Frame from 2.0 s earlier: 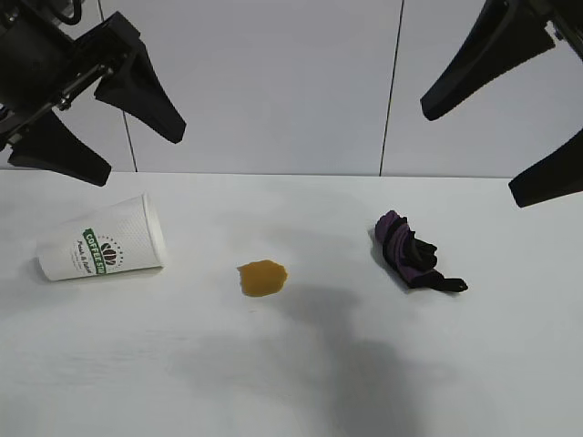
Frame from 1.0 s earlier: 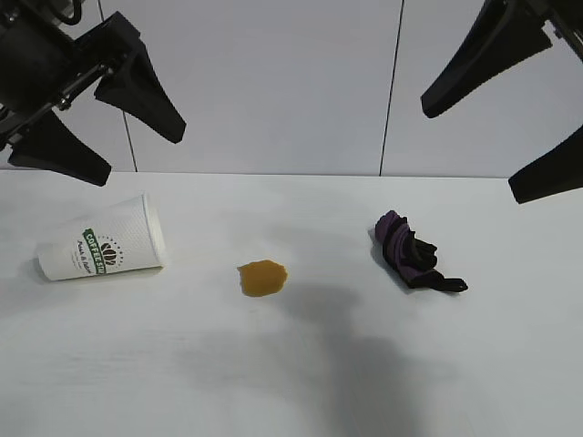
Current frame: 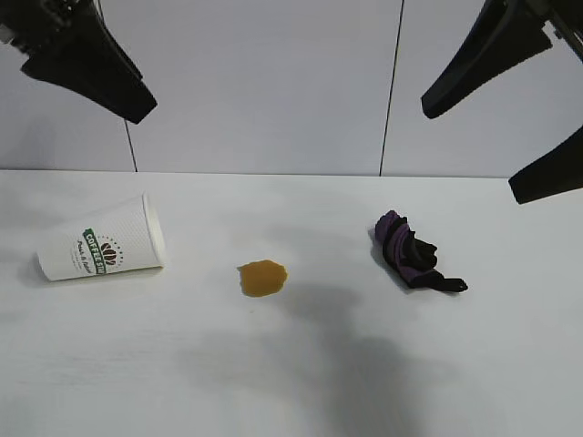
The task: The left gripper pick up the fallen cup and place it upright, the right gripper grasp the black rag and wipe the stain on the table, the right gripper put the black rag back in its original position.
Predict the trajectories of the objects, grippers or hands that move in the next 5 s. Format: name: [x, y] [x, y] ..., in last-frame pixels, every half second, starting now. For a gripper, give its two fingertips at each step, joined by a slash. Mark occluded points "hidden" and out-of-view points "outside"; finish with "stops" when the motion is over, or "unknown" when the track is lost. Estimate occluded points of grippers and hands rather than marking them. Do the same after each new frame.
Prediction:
white paper coffee cup: [104, 240] [104, 240] [104, 240] [104, 240] [104, 240] [105, 240] [106, 240] [110, 230] [166, 134] [171, 78] [165, 77]
robot's left gripper: [141, 102]/[144, 127] [134, 89]/[135, 124] [68, 111]/[67, 152] [82, 171]/[71, 213] [117, 175]/[113, 214] [145, 212]/[140, 250] [146, 231]/[137, 270] [147, 229]/[141, 259] [191, 118]/[201, 144] [185, 9]/[201, 14] [179, 56]/[184, 69]

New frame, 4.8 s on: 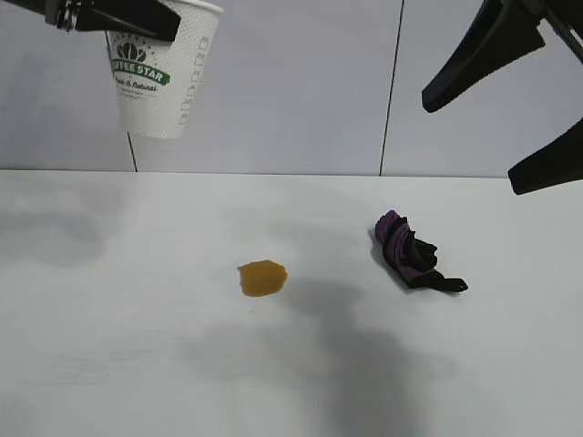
white paper coffee cup: [162, 63] [161, 115] [149, 173] [138, 218] [140, 237] [123, 242] [115, 245] stops
robot's left gripper: [177, 40]/[183, 48] [180, 87]/[187, 104] [169, 147]/[178, 171] [156, 195]/[164, 221] [159, 220]/[167, 246] [151, 223]/[163, 257] [125, 235]/[138, 266] [68, 249]/[80, 281] outside/[32, 206] outside outside

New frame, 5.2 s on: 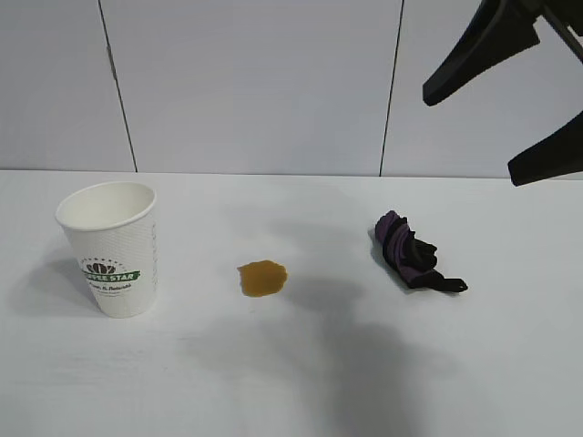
black and purple rag: [412, 255] [412, 255] [412, 255] [412, 255] [412, 255] [412, 255] [412, 255] [412, 255] [412, 255] [407, 232] [402, 207]
robot's right gripper: [450, 125]/[504, 173] [450, 125]/[504, 173] [450, 126]/[505, 174] [458, 136]/[514, 180] [475, 182]/[534, 206] [451, 166]/[504, 181] [398, 210]/[447, 211] [393, 243]/[437, 243] [388, 243]/[428, 243] [395, 255]/[422, 255] [397, 203]/[404, 203]

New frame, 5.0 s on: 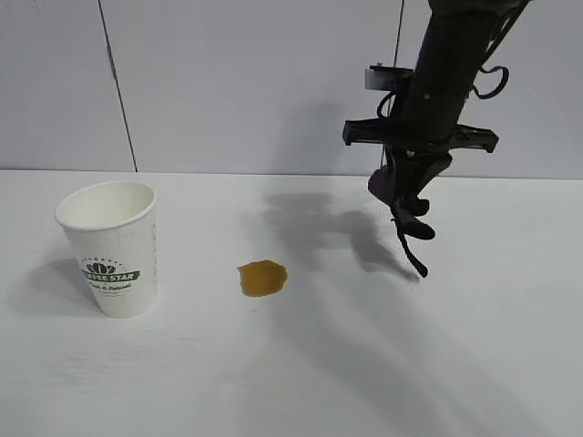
black and purple rag: [402, 207] [304, 219] [242, 241] [240, 271] [248, 283] [288, 278] [301, 277] [230, 287] [255, 290] [309, 288] [292, 293]
robot's right gripper: [397, 203]/[404, 203] [291, 217]/[299, 217] [225, 213]/[233, 213] [229, 257]/[237, 256] [235, 276]/[242, 275] [277, 276]/[283, 274] [296, 275]/[303, 274] [207, 276]/[214, 276] [243, 280]/[250, 279] [308, 279]/[315, 277] [223, 289]/[231, 289]

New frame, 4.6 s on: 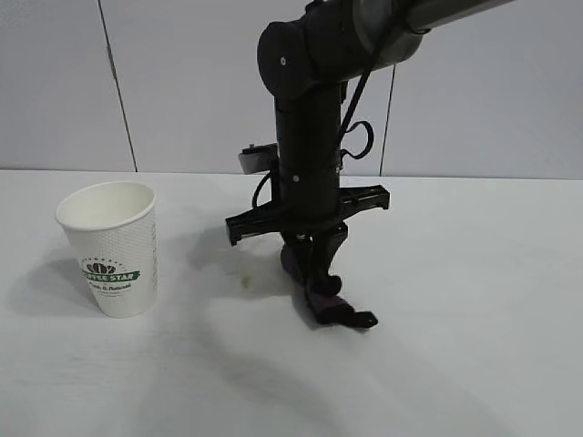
black and purple rag: [320, 287] [282, 295] [244, 303] [274, 295] [328, 289] [348, 289] [339, 292] stops
robot's right gripper: [308, 281]/[315, 279] [211, 290]/[219, 291] [233, 298]/[241, 297] [275, 283]/[282, 281] [342, 266]/[349, 263] [333, 279]/[341, 277] [308, 278]/[352, 270] [304, 109]/[355, 110] outside outside outside

